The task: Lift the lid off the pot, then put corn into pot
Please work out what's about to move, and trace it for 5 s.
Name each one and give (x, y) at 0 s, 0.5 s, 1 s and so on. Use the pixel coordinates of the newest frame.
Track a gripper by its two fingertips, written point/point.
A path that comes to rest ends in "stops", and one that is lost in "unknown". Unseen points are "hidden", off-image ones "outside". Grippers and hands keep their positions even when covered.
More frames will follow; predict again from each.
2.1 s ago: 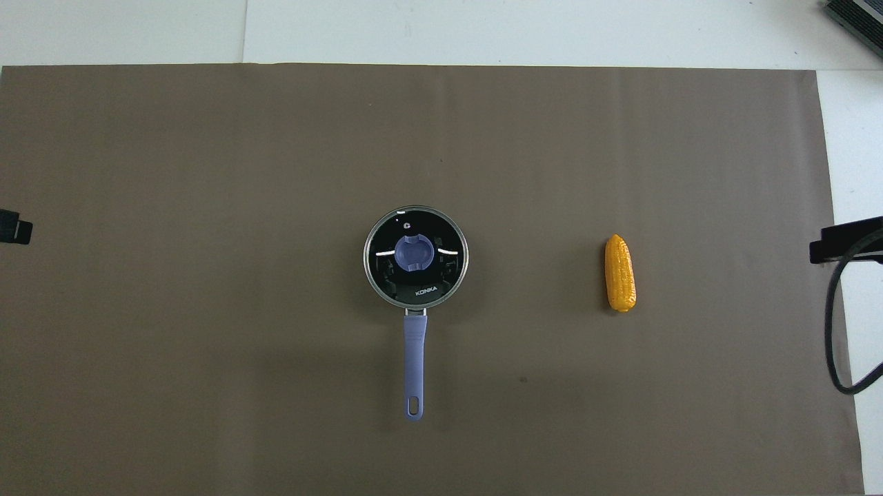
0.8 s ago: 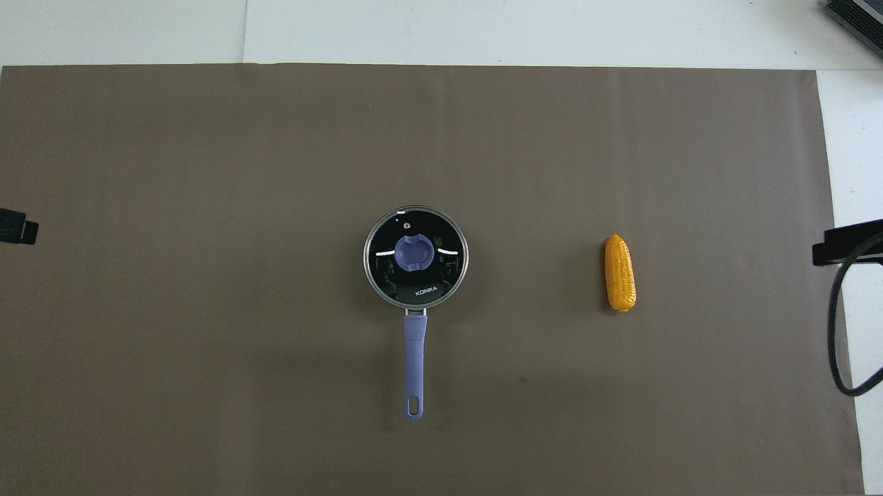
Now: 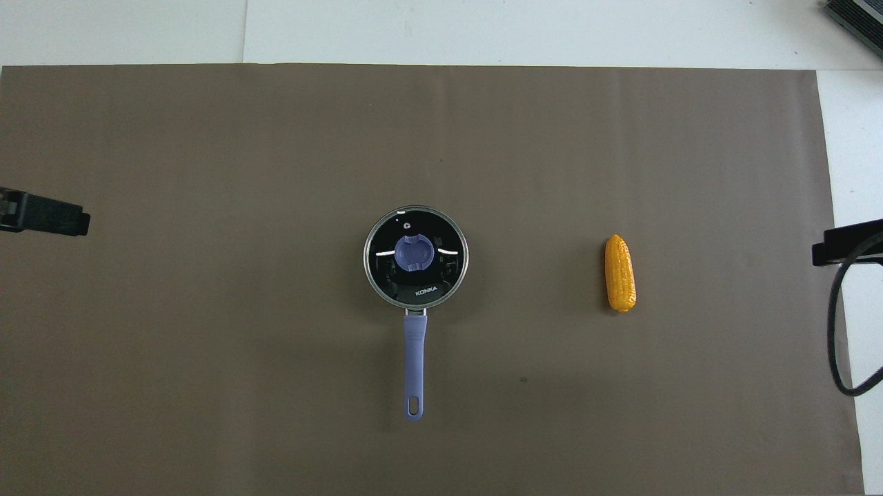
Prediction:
glass lid with blue knob: (415, 256) (415, 256) (415, 256) (415, 256) (415, 256) (415, 256) (415, 256) (415, 256) (413, 256) (397, 252) (313, 234)
robot's left gripper: (78, 222)/outside (227, 220)/(146, 212) (352, 234)/(282, 230) (416, 248)/(354, 247) (434, 244)/(378, 246) (434, 247)/(379, 250) (435, 248)/(381, 252) (431, 250)/(394, 253) (429, 251)/(392, 254) (411, 244)/(370, 249) (324, 222)/(280, 228)

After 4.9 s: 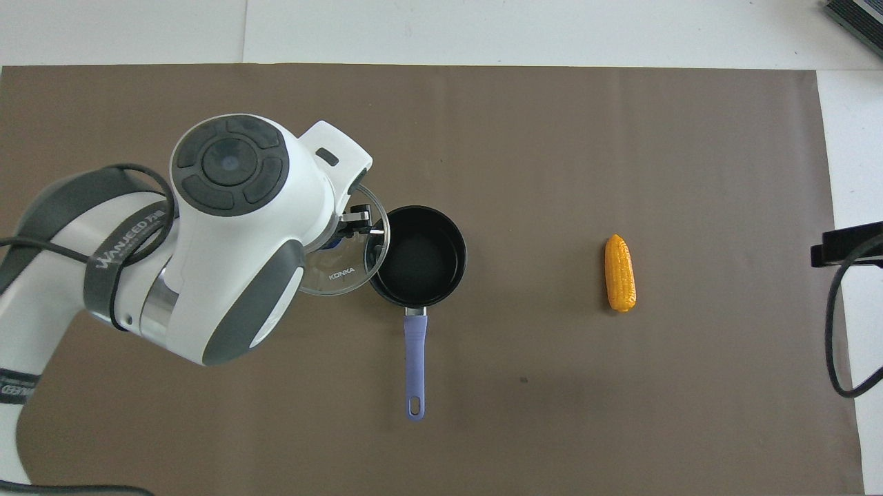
glass lid with blue knob: (333, 238) (256, 223) (191, 233) (185, 246) (188, 254) stops
yellow corn cob: (620, 273) (620, 273) (620, 273) (620, 273) (620, 273) (619, 273) (616, 270) (615, 259) (598, 242) (528, 238) (467, 242)
robot's left gripper: (347, 227)/(303, 233) (271, 214)/(228, 222) (196, 227)/(154, 229) (191, 242)/(154, 242) (193, 248)/(158, 248) (194, 251)/(159, 251) (196, 254)/(161, 254) (202, 255)/(151, 252) (186, 224)/(131, 221) (129, 186)/(61, 182) (74, 210)/outside
robot's right gripper: outside/(819, 257) (831, 236)/(752, 234) (724, 227)/(660, 226) (666, 237)/(613, 238) (650, 264)/(601, 265) (641, 266)/(593, 267) (623, 274)/(602, 274) (622, 262)/(602, 263) (614, 240)/(591, 241) (539, 235)/(514, 234) (480, 243)/(455, 240)

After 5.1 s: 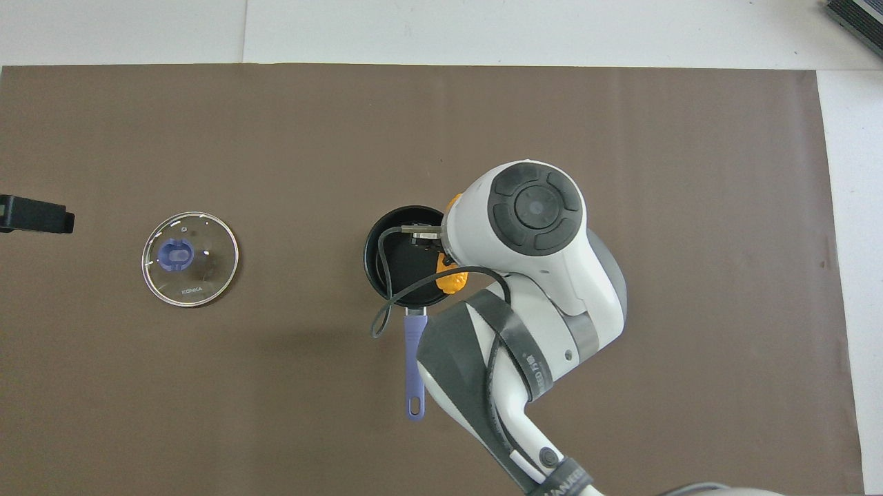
yellow corn cob: (454, 244) (425, 251) (420, 253) (418, 260) stops
robot's left gripper: (65, 221)/outside (42, 238)/outside (35, 237)/outside (30, 234)/outside (29, 234)/outside (29, 234)/outside (28, 234)/outside (28, 234)/outside (28, 234)/outside (29, 238)/outside (34, 244)/outside
robot's right gripper: (465, 246)/(440, 244) (435, 253)/(411, 251) (427, 253)/(405, 250) (426, 263)/(404, 261) (429, 265)/(408, 263) (423, 266)/(402, 264) (426, 268)/(402, 266) (439, 260)/(389, 255) (455, 237)/(401, 228) (541, 206)/(479, 194) (665, 201)/(595, 192)

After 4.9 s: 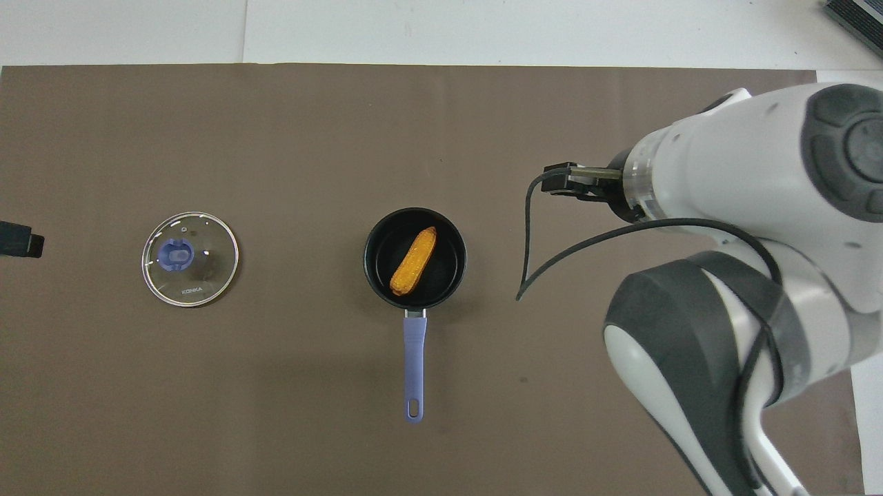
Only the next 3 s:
robot's right gripper: (630, 198)/(561, 187) (738, 215)/(663, 204) (868, 258)/(783, 243) outside/(847, 288) outside/(811, 292) stops

